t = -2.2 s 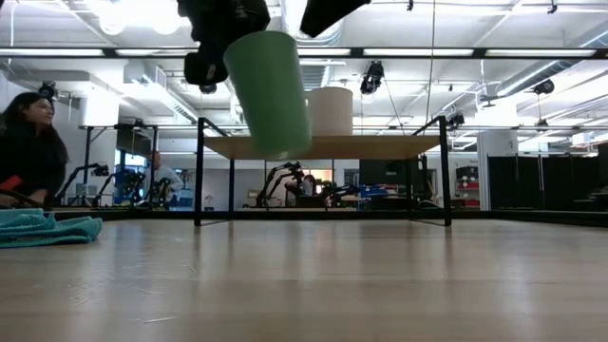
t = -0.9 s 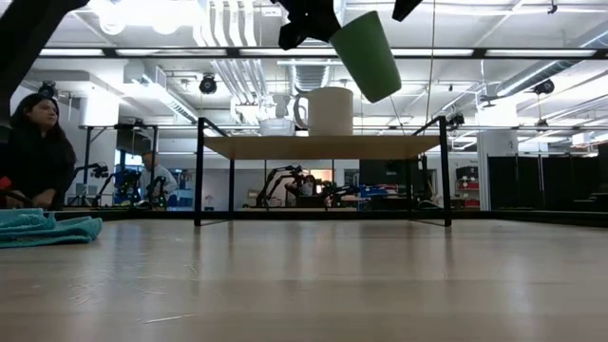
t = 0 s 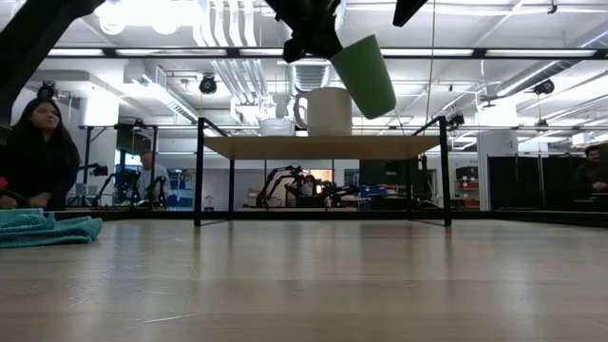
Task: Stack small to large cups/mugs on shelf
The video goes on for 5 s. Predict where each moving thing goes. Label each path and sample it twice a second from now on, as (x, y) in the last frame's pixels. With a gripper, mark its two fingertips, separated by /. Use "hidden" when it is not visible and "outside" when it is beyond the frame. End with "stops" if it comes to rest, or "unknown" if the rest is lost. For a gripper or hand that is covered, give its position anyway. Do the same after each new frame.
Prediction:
green plastic cup: (365, 76) (367, 88) (368, 88) (367, 90) (367, 92) (367, 89) (366, 88) (363, 88) (362, 86) (362, 84) (361, 81)
robot's left gripper: (345, 58)/(345, 58) (347, 69)/(347, 69) (349, 69)/(349, 69) (350, 68)/(350, 68) (352, 65)/(352, 65) (351, 63)/(351, 63) (352, 61)/(352, 61) (354, 58)/(354, 58) (357, 53)/(357, 53) (360, 49)/(360, 49) (360, 47)/(361, 46)
robot's right gripper: (396, 27)/(398, 27) (396, 27)/(398, 27) (396, 27)/(398, 27) (374, 30)/(374, 29) (390, 64)/(381, 60) (384, 63)/(375, 59) (381, 62)/(373, 58) (377, 61)/(373, 60) (375, 61)/(374, 60) (374, 58)/(373, 57) (371, 56)/(371, 56)

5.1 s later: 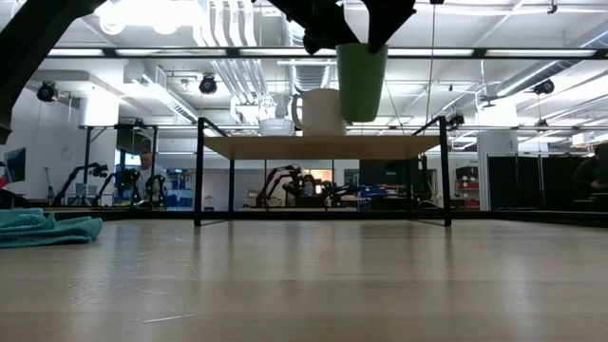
green plastic cup: (361, 81) (378, 85) (389, 90) (389, 96) (386, 99) (380, 105) stops
robot's left gripper: (360, 46)/(360, 45) (350, 21)/(351, 18) outside outside outside outside outside outside outside outside outside
robot's right gripper: (371, 54)/(371, 54) (385, 56)/(385, 56) (393, 66)/(393, 66) (390, 68)/(390, 68) (389, 73)/(389, 73) (382, 80)/(382, 80) (379, 80)/(377, 81) (370, 23)/(374, 27) outside outside outside

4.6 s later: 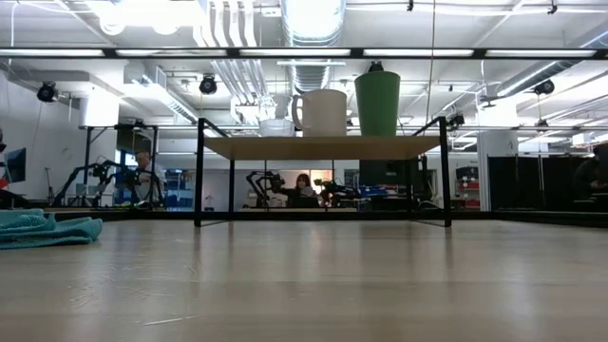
robot's left gripper: outside outside (110, 25)/(109, 19) (147, 54)/(146, 48) (159, 88)/(158, 82) (160, 94)/(159, 89) (162, 108)/(161, 103) stops
robot's right gripper: outside outside (479, 0)/(475, 10) (498, 14)/(493, 23) (481, 68)/(478, 75) (478, 97)/(475, 104) stops

